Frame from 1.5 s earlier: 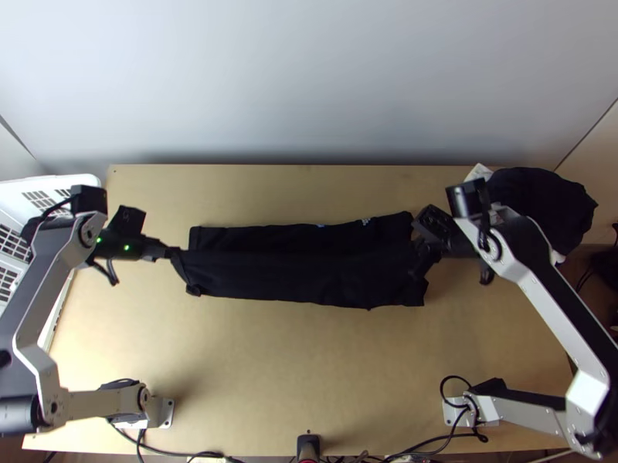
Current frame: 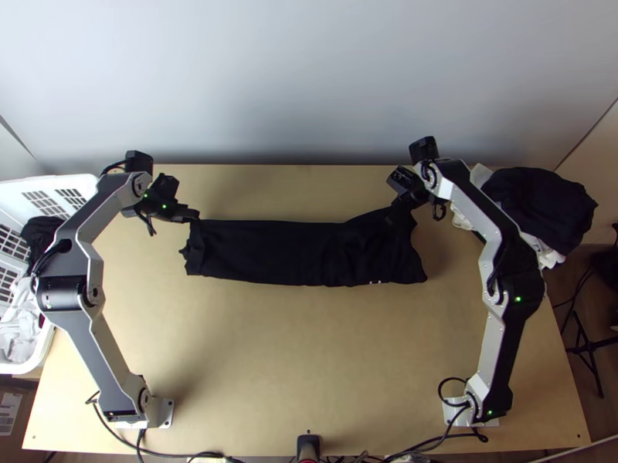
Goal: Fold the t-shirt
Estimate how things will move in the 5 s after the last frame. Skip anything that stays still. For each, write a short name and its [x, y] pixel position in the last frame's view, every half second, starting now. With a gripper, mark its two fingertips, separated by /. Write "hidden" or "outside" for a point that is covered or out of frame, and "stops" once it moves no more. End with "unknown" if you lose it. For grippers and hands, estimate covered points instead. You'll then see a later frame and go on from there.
black t-shirt with blue print: [313, 251] [313, 251] [313, 251] [313, 251] [313, 251] [313, 250] [315, 247] [319, 242] [333, 240] [351, 242] [362, 245]
robot's left gripper: [190, 220]/[190, 220] [187, 222]/[195, 223] [172, 226]/[197, 228] [177, 245]/[202, 248] [192, 251]/[213, 254] [208, 258]/[212, 259] [221, 236]/[222, 237] [241, 201]/[243, 201] [282, 193]/[283, 193] [327, 209]/[329, 209] [364, 218]/[366, 219]
robot's right gripper: [396, 208]/[396, 208] [392, 213]/[404, 203] [394, 197]/[420, 179] [379, 230]/[404, 209] [369, 253]/[391, 232] [364, 260]/[385, 238] [362, 267]/[382, 246] [363, 276]/[383, 256] [370, 266]/[393, 248] [396, 248]/[425, 231] [412, 252]/[444, 237]

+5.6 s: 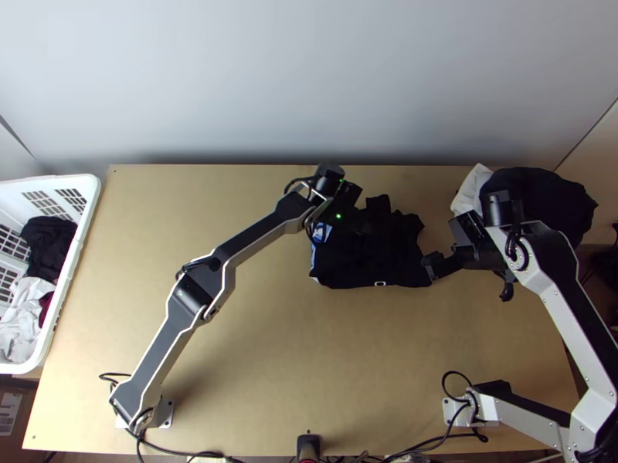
black t-shirt with blue print: [368, 248] [369, 248] [369, 250] [369, 251] [370, 251] [370, 252] [370, 252] [370, 252] [369, 248] [368, 244] [381, 235]
robot's left gripper: [384, 232]/[385, 233] [369, 215]/[387, 221] [321, 222]/[339, 227] [333, 249]/[350, 256] [322, 264]/[340, 271] [319, 254]/[338, 262] [309, 240]/[329, 248] [302, 236]/[322, 245] [292, 236]/[312, 245] [286, 235]/[306, 244] [279, 233]/[299, 242]
robot's right gripper: [420, 263]/[452, 249] [406, 246]/[436, 230] [362, 235]/[388, 216] [398, 265]/[424, 251] [400, 266]/[428, 252] [392, 262]/[418, 238] [375, 288]/[388, 254] [368, 293]/[378, 261] [363, 280]/[375, 250] [363, 262]/[364, 260] [373, 240]/[375, 237]

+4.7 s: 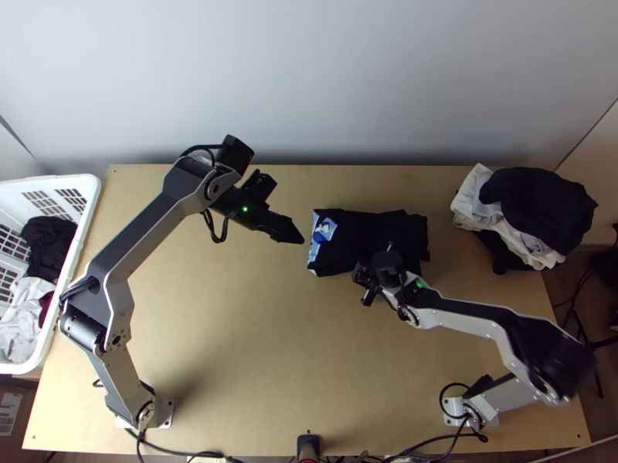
black t-shirt with blue print: [369, 243] [389, 230] [452, 175] [550, 129] [582, 129] [565, 153] [548, 178] [543, 188] stops
robot's left gripper: [283, 235]/[303, 244] [273, 232]/[294, 240] [238, 227]/[262, 236] [207, 246]/[231, 253] [193, 262]/[218, 267] [177, 276]/[203, 281] [176, 285]/[202, 290] [177, 293]/[203, 298] [171, 288]/[199, 292] [139, 267]/[174, 272] [113, 290]/[153, 295]
robot's right gripper: [364, 257]/[366, 255] [387, 226]/[390, 223] [451, 173]/[455, 170] [575, 125]/[580, 123] outside [566, 156]/[570, 155] [533, 192]/[536, 191] [513, 211]/[547, 201] [523, 184]/[570, 175] [491, 195]/[540, 185] [447, 268]/[492, 255]

